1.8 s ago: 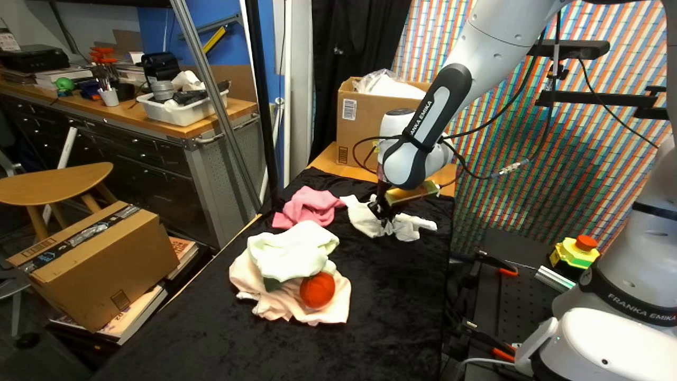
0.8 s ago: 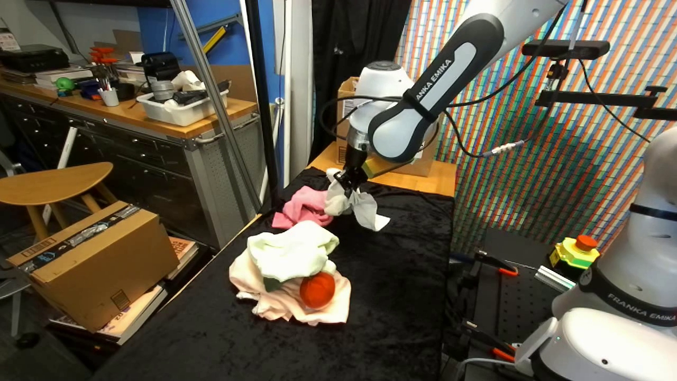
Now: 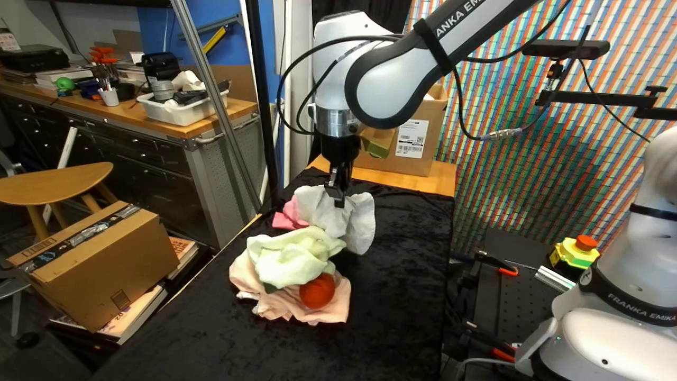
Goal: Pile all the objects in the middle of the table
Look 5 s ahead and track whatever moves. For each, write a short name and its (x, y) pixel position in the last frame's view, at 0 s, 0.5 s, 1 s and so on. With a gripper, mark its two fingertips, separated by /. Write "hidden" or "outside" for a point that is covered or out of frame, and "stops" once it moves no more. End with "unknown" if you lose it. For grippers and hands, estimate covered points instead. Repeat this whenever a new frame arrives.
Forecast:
white cloth: (337, 218) (331, 241) (324, 262) (318, 268) (320, 266) stops
pale green cloth: (293, 256) (283, 265) (274, 274) (269, 278) (271, 277) stops
red-orange ball: (316, 290) (313, 296) (311, 301) stops
gripper: (341, 202)/(340, 205) (336, 226)/(335, 230) (322, 253)/(321, 257) (313, 260)/(311, 267) (311, 240)/(303, 264) (309, 206)/(297, 231) (318, 180)/(311, 201) (339, 159)/(340, 176) (336, 158)/(337, 174) (326, 170)/(326, 188) (312, 182)/(312, 201)

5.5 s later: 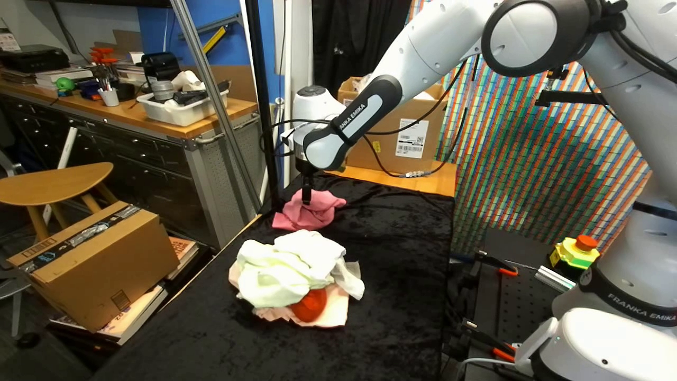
pink cloth: (308, 208) (308, 210) (308, 210) (308, 210) (308, 210) (308, 210) (307, 207) (310, 208) (309, 205) (302, 195) (295, 191)
gripper: (307, 184)/(307, 203) (307, 192)/(307, 211) (306, 196)/(306, 215) (311, 194)/(311, 213) (314, 196)/(314, 214) (312, 196)/(311, 213) (310, 200)/(310, 206) (315, 201)/(315, 203) (316, 186)/(316, 187) (309, 166)/(310, 167) (300, 155)/(301, 156)

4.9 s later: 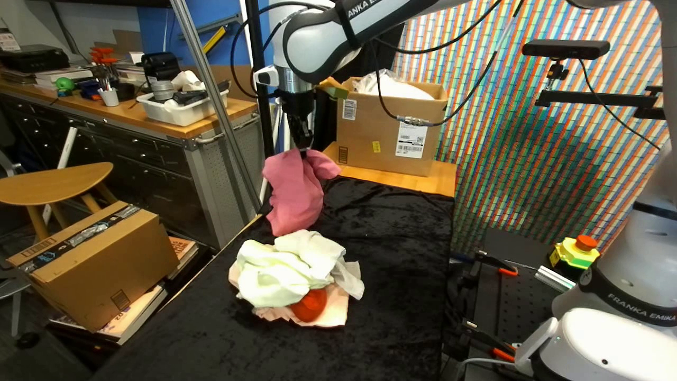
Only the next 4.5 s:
pink cloth: (296, 189) (290, 205) (295, 228) (295, 242) stops
gripper: (302, 155)/(303, 156) (290, 173)/(291, 175) (296, 209)/(298, 211) (300, 239)/(302, 242) (299, 243)/(302, 249) (302, 208)/(311, 229) (330, 159)/(340, 181) (363, 138)/(364, 154) (389, 146)/(386, 159) (390, 154)/(386, 172)

